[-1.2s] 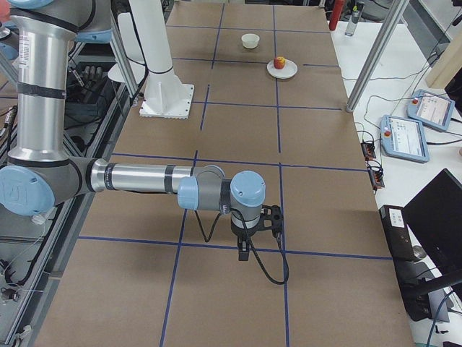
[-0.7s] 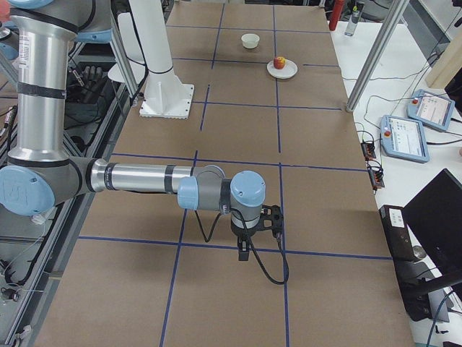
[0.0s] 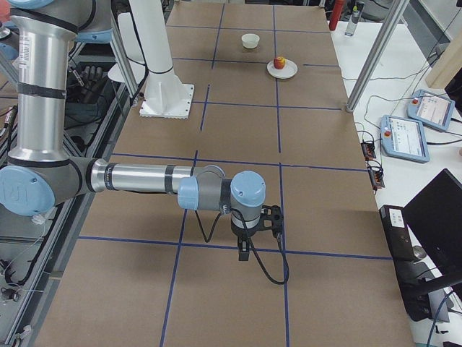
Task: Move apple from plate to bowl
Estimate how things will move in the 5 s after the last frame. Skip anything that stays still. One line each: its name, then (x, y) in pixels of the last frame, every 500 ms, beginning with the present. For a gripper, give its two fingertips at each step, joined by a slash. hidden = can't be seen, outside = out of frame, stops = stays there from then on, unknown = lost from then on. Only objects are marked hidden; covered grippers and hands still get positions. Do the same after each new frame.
red and yellow apple: (279, 63) (279, 63) (279, 63) (279, 63) (279, 63) (280, 58) (281, 50) (280, 42) (271, 40) (261, 37) (253, 36)
right gripper: outside outside (284, 54)/(284, 49) (283, 58)/(283, 53) (280, 64)/(280, 59) (279, 61)/(279, 56) (280, 53)/(280, 48) (279, 45)/(279, 41) (270, 43)/(270, 38) (260, 40)/(260, 36) (252, 38)/(252, 34)

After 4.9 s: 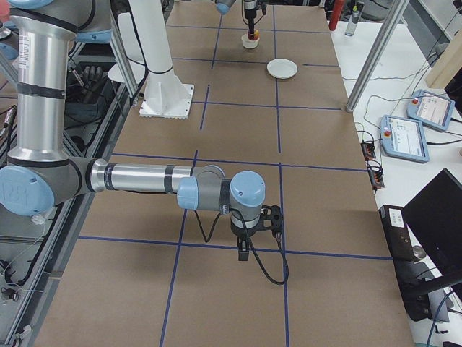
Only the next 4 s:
right gripper: (252, 38)/(252, 34) (251, 39)/(251, 35) (250, 41)/(250, 36) (252, 25)/(252, 20) (256, 8)/(256, 4) outside outside outside outside

